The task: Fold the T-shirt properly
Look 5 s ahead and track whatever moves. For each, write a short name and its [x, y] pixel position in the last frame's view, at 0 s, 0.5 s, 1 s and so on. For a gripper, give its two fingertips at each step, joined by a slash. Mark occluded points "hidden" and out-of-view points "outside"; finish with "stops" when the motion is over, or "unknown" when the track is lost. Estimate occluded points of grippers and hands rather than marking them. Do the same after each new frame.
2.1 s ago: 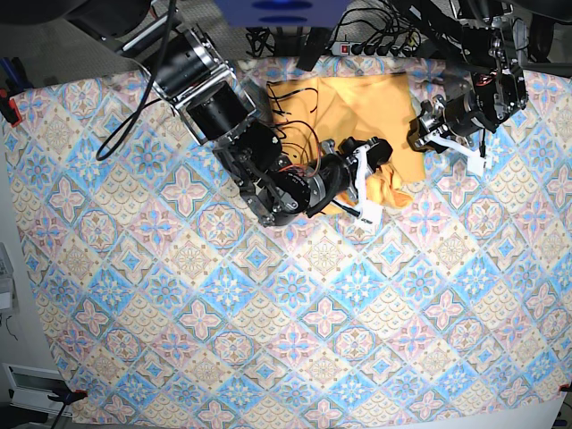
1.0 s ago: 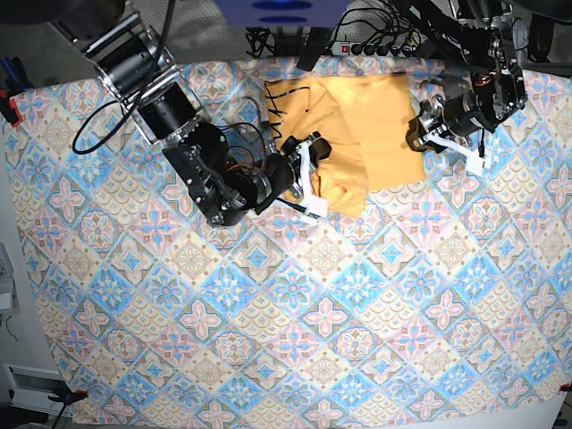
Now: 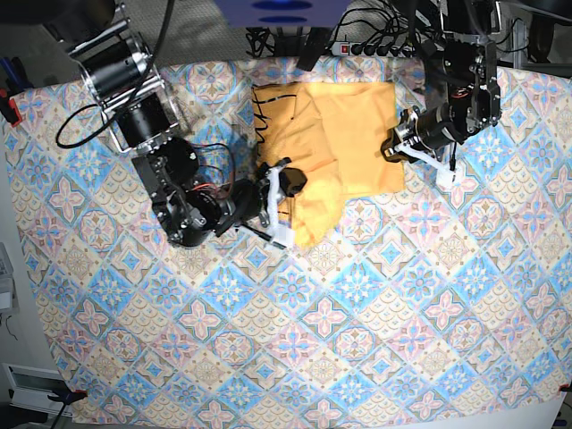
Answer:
yellow T-shirt with black lettering: [322, 151] [296, 164] stops
robot's left gripper: [383, 145]/[377, 147] [356, 169]/[349, 171] [346, 169]/[339, 171] [345, 170]/[339, 172] [345, 170]/[339, 172] [349, 170]/[328, 175] [362, 166]/[342, 173] stops
robot's right gripper: [287, 171]/[286, 173] [259, 187]/[258, 189] [283, 182]/[281, 183] [287, 149]/[285, 151] [312, 149]/[310, 151] [303, 180]/[292, 186] [248, 179]/[237, 182] [295, 140]/[284, 147] [258, 144]/[247, 152] [209, 164]/[204, 166] [244, 131]/[243, 131]

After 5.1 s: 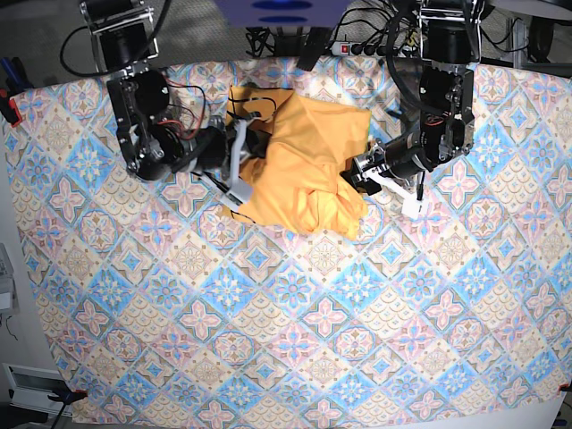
robot's left gripper: [362, 167]/[342, 174] [376, 167]/[356, 174] [391, 164]/[370, 171] [367, 160]/[342, 159] [354, 160]/[328, 154] [349, 171]/[311, 156] [326, 167]/[294, 147] [326, 138]/[319, 133] [357, 124]/[350, 120] [370, 92]/[363, 89] [374, 88]/[368, 85]
robot's right gripper: [269, 137]/[269, 137] [306, 163]/[306, 163] [249, 177]/[249, 177] [227, 175]/[227, 176] [227, 176]/[227, 176] [226, 173]/[226, 173] [232, 170]/[232, 171] [232, 171]/[232, 171] [232, 171]/[232, 171] [232, 171]/[232, 171] [252, 208]/[245, 213]

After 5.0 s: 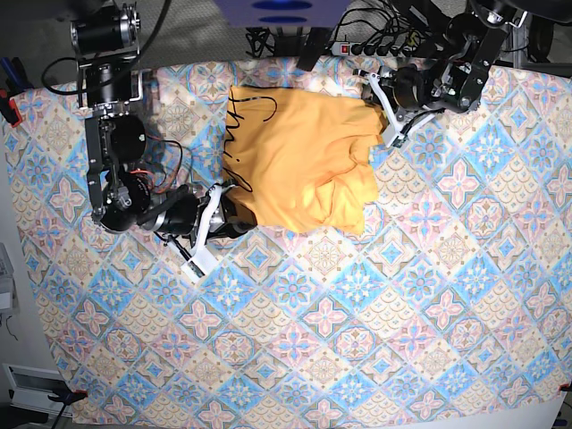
yellow T-shirt with black lettering: [299, 158] [303, 158] [306, 157] [306, 157] [306, 157] [291, 169] [282, 179] [286, 181] stops
robot's left gripper: [374, 88]/[368, 85] [377, 96]/[370, 94] [404, 110]/[384, 107] [393, 111]/[378, 107] [374, 98]/[363, 96] [366, 145]/[356, 143] [360, 195]/[350, 193] [390, 179]/[380, 178] [378, 149]/[368, 147] [373, 139]/[363, 138] [372, 140]/[361, 138]
robot's right gripper: [252, 208]/[245, 213] [301, 190]/[296, 198] [289, 231]/[283, 241] [258, 241]/[251, 249] [247, 205]/[241, 211] [203, 191]/[197, 199] [204, 211]/[198, 220] [249, 246]/[243, 255] [286, 274]/[281, 284] [275, 243]/[272, 255] [275, 260]/[271, 273]

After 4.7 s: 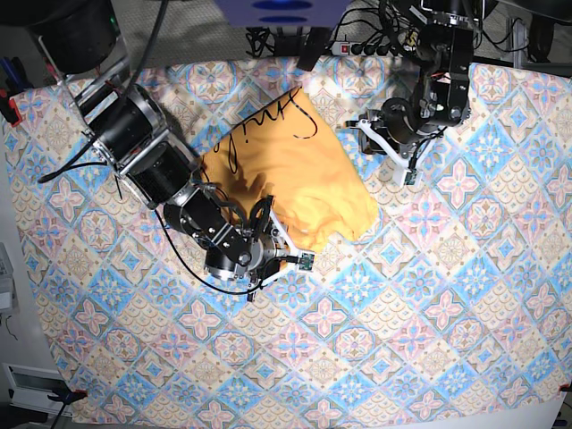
yellow T-shirt with black lettering: [288, 181] [288, 181] [288, 181] [288, 181] [288, 181] [288, 181] [288, 181] [285, 186] [282, 193] stops
robot's right gripper: [271, 243]/[267, 256] [279, 275]/[275, 288] [283, 247]/[281, 260] [290, 246]/[287, 260] [286, 238]/[281, 255] [282, 227]/[277, 243] [269, 222]/[266, 232] [262, 232]/[261, 236] [258, 250]/[256, 254] [259, 250]/[255, 263] [247, 249]/[243, 261]

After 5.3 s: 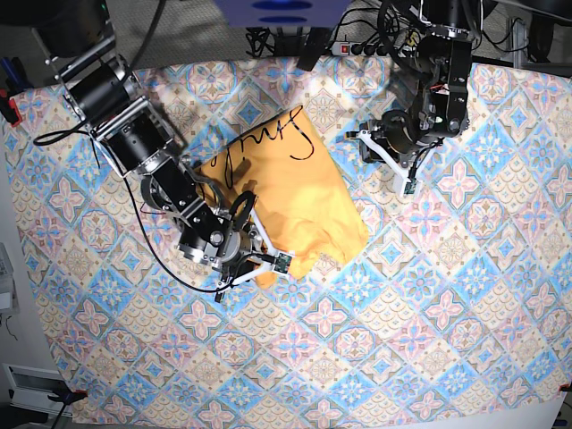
robot's left gripper: [372, 148]/[362, 146] [372, 145]/[362, 144] [371, 141]/[361, 140] [372, 143]/[362, 142] [371, 143]/[361, 142] [371, 143]/[361, 141] [370, 148]/[360, 146] [380, 177]/[370, 177] [370, 207]/[360, 208] [341, 236]/[331, 236] [345, 261]/[334, 260]
robot's right gripper: [247, 251]/[243, 259] [244, 279]/[242, 281] [244, 296]/[242, 298] [226, 258]/[222, 265] [257, 246]/[254, 253] [259, 264]/[256, 270] [273, 284]/[269, 293] [185, 244]/[181, 249] [193, 198]/[190, 201] [202, 166]/[200, 169] [221, 165]/[219, 168]

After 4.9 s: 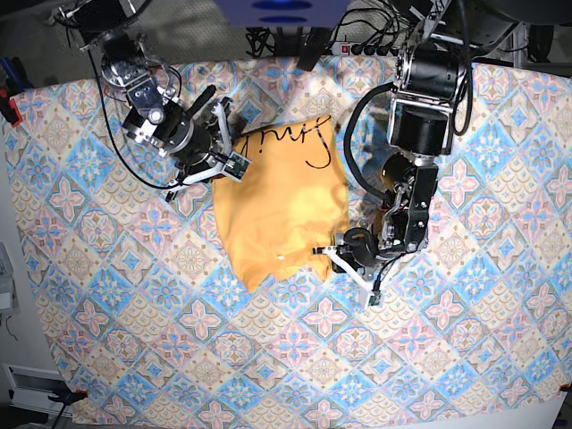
yellow T-shirt with black lettering: [281, 202] [281, 202] [278, 204] [262, 219] [225, 242] [210, 251] stops
robot's left gripper: [343, 256]/[333, 256] [390, 206]/[379, 206] [407, 177]/[396, 177] [407, 170]/[396, 170] [406, 171]/[395, 170] [406, 169]/[395, 169] [406, 151]/[395, 151] [421, 105]/[410, 105] [419, 50]/[408, 50] [414, 14]/[403, 13] outside
robot's right gripper: [218, 168]/[216, 171] [301, 164]/[300, 168] [335, 160]/[334, 163] [293, 194]/[291, 197] [239, 226]/[237, 229] [230, 246]/[228, 249] [189, 229]/[186, 232] [130, 137]/[126, 139] [127, 60]/[123, 62] outside outside

